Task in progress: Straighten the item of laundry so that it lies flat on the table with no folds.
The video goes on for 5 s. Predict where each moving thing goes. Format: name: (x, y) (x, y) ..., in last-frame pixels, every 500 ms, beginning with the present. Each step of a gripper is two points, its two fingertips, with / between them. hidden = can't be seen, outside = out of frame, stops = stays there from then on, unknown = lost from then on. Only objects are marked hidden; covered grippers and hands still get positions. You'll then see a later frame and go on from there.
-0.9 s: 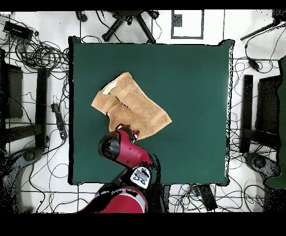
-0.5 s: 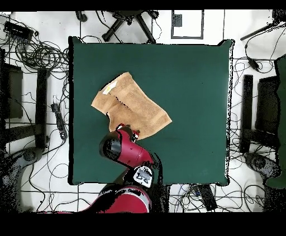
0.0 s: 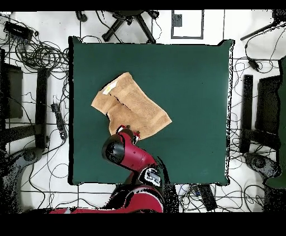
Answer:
gripper: (130, 127)/(137, 131) (130, 127)/(137, 131) (129, 127)/(136, 132) (127, 132)/(134, 136) (125, 134)/(132, 139) (125, 136)/(131, 141) (122, 141)/(129, 145) (114, 149)/(121, 153) (113, 149)/(120, 153) (114, 144)/(121, 149) (116, 143)/(123, 148)

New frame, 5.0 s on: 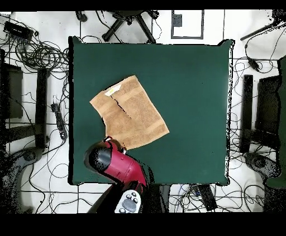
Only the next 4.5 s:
tan towel: (128, 115) (128, 115) (128, 115) (128, 115) (128, 114) (130, 113) (133, 112) stops
gripper: (117, 140)/(124, 146) (121, 126)/(128, 131) (128, 117)/(135, 123) (134, 112)/(140, 118) (132, 110)/(139, 116) (136, 109)/(142, 115) (161, 111)/(167, 117) (178, 114)/(185, 120) (190, 119)/(197, 124) (206, 131)/(214, 137)

